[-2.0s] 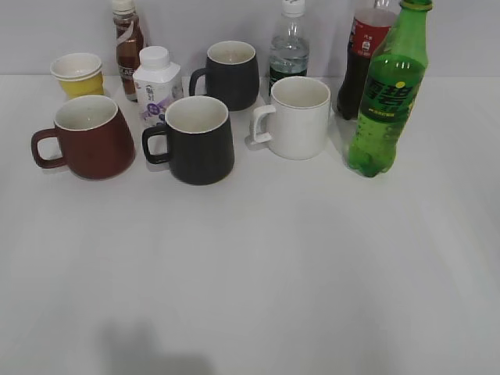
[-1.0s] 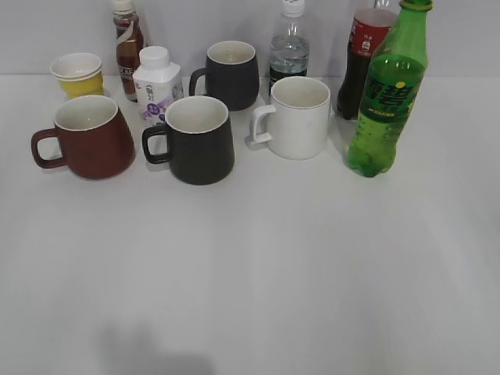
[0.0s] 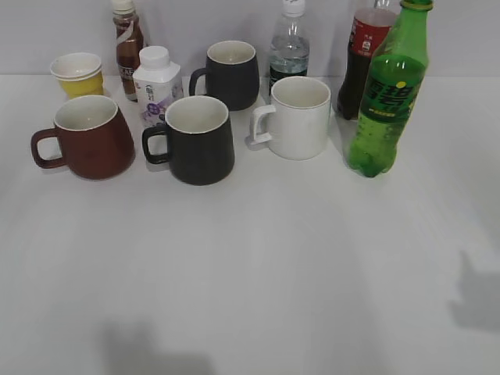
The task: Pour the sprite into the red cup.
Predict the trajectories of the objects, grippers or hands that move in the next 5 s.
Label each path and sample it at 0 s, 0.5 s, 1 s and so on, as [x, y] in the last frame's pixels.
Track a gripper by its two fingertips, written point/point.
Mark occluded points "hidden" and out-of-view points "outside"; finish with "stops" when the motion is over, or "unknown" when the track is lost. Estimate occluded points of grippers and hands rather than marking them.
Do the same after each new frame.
red mug: [89, 138] [89, 138] [89, 138] [89, 137] [96, 132] [95, 133] [77, 141] [91, 162] [144, 198] [166, 204] [215, 175]
green Sprite bottle: [390, 91] [390, 91] [390, 91] [390, 91] [390, 91] [390, 91] [390, 91] [385, 87] [384, 84] [393, 61] [364, 23]
robot's left gripper: outside outside outside/[13, 158] [27, 152]/[45, 152] [49, 131]/[64, 132] [74, 119]/[79, 119] [38, 124]/[43, 125] [51, 128]/[56, 130] [113, 148]/[118, 151] [134, 154]/[139, 158] [189, 129]/[193, 132]
robot's right gripper: outside outside [450, 115]/outside [446, 116]/[498, 104] [446, 116]/[498, 103] [443, 118]/[495, 102] [406, 116]/[454, 100] [362, 122]/[401, 113] [343, 116]/[378, 107] [357, 96]/[382, 90] [334, 44]/[358, 21]

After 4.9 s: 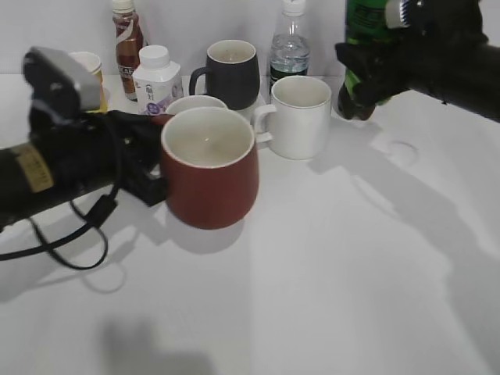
red mug: [209, 167] [236, 198] [250, 212] [260, 221] [271, 231] [271, 233] [269, 233] stops
green Sprite bottle: [373, 20] [334, 35] [325, 60] [323, 86] [322, 113] [323, 117] [324, 114] [326, 111] stops
robot's left gripper: [179, 126]/[183, 129] [207, 151]/[210, 154] [228, 141]/[231, 144] [232, 153]/[236, 157] [250, 169]/[253, 174] [249, 170]/[252, 174] [246, 177]/[249, 181] stops
robot's right gripper: [343, 48]/[369, 29] [318, 73]/[333, 41] [320, 112]/[322, 77] [322, 114]/[319, 79] [324, 112]/[319, 79] [325, 110]/[318, 78] [327, 102]/[319, 71] [328, 97]/[320, 65] stops

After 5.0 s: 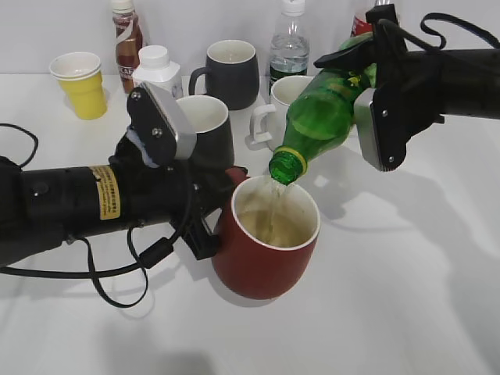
red mug: [266, 234] [266, 234] [266, 217] [200, 158] [126, 127] [45, 118] [56, 124] [71, 130] [76, 133] stops
green Sprite bottle: [324, 108] [324, 107] [314, 97] [342, 46] [369, 17] [396, 3] [403, 26] [409, 52] [407, 56] [390, 79] [397, 88]
robot's left gripper: [245, 178]/[248, 183] [245, 178]/[248, 183] [241, 165]/[245, 169] [192, 115]/[196, 118] [61, 84]/[65, 85] [2, 106]/[7, 106] [22, 129]/[26, 129] [38, 122]/[43, 122] [36, 128]/[53, 130] [25, 142]/[46, 144] [19, 154]/[41, 156]
robot's right gripper: [327, 95]/[320, 63] [327, 95]/[320, 63] [324, 102]/[323, 68] [317, 71]/[336, 44] [333, 21]/[359, 5] [367, 23]/[395, 18] [382, 73]/[410, 68] [378, 86]/[406, 81] [375, 86]/[402, 82] [356, 111]/[381, 105] [356, 119]/[390, 112]

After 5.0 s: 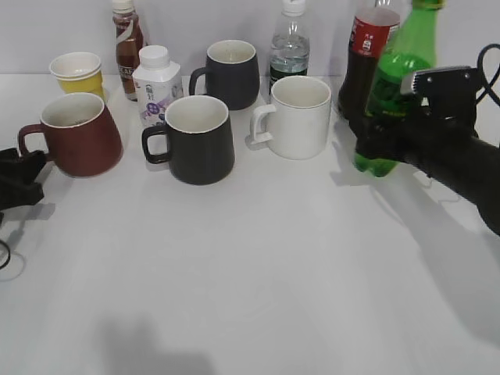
robot's left gripper: [18, 155]/[40, 157] outside/[22, 174] outside/[8, 174] outside outside outside stops
robot's right gripper: [355, 120]/[392, 113] [369, 154]/[409, 147] [394, 177]/[438, 172] [466, 206]/outside outside outside outside stops

